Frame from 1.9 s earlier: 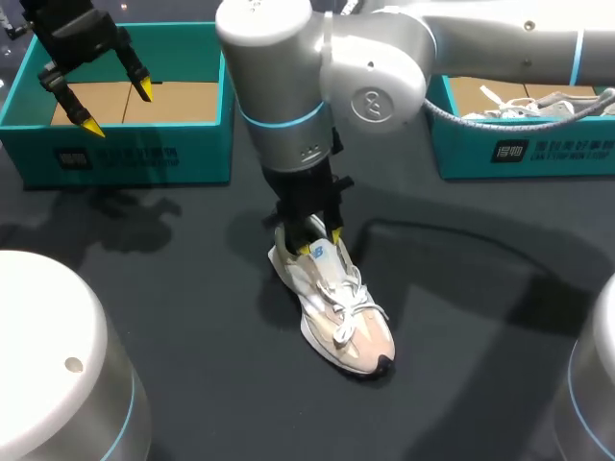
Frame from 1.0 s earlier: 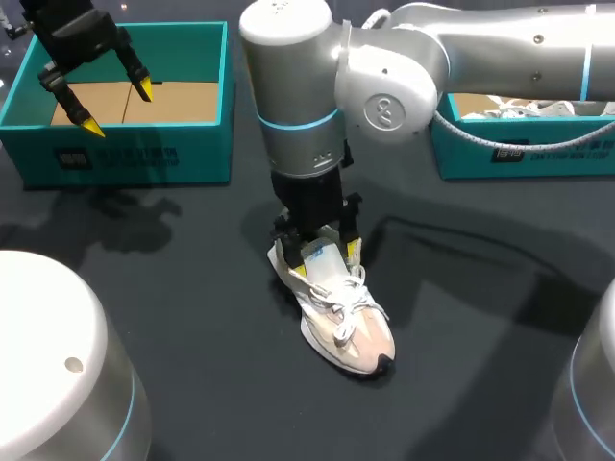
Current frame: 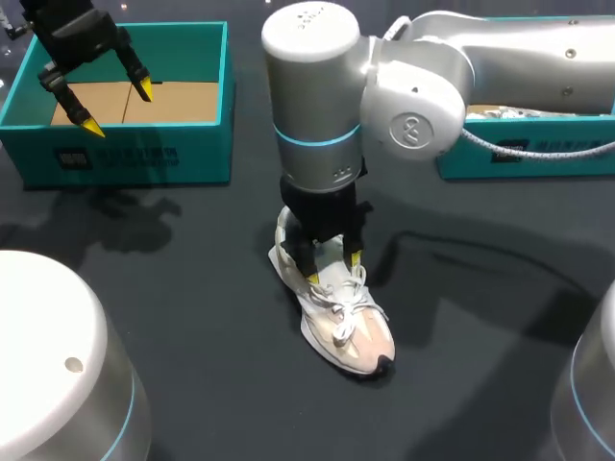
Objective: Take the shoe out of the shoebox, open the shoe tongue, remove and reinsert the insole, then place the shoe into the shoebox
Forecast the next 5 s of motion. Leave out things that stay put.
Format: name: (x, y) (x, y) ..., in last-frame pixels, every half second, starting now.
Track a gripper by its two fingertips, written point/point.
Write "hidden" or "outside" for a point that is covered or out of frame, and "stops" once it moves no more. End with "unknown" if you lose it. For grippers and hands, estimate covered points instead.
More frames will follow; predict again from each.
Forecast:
robot's right gripper: (314, 283)/(345, 267) (328, 283)/(348, 272) (330, 268)/(338, 262) (324, 259)/(331, 254) (315, 257)/(325, 250) (310, 239)/(328, 203) (306, 238)/(306, 186) (304, 226)/(280, 182) (295, 229)/(269, 191) (300, 235)/(278, 201) (293, 241)/(275, 214)

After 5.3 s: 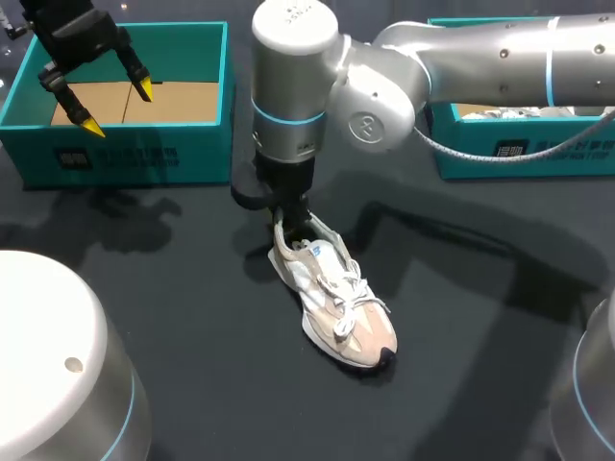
white and peach sneaker: (332, 292) (321, 295) (354, 264) (389, 231) (425, 198) (461, 165) (509, 121) (557, 77) (591, 45) (589, 38) (570, 34)
robot's right gripper: (286, 237)/(278, 226) (292, 228)/(288, 220) (331, 186)/(328, 178) (341, 177)/(338, 168) (404, 106)/(399, 97) (430, 86)/(425, 77) outside outside outside outside outside

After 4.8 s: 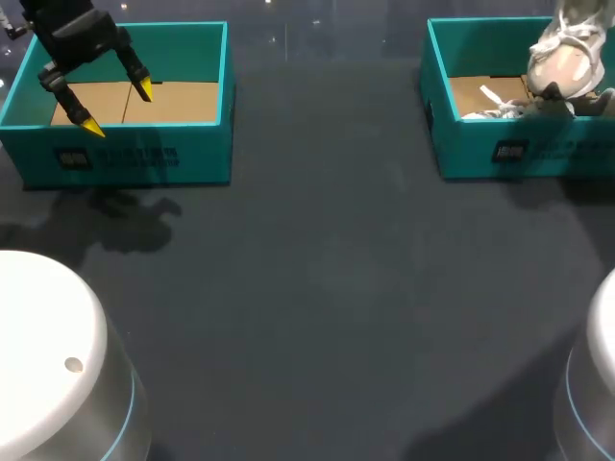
white and peach sneaker: (577, 37) (561, 31) (549, 22) (546, 18) (544, 16) (542, 22) (537, 33) (533, 45) (528, 60) (523, 73) (523, 77)
robot's right gripper: outside outside outside outside outside outside (613, 24)/outside (605, 34)/(613, 31) (599, 54)/(608, 51) (588, 70)/(597, 67) (585, 77)/(594, 75)

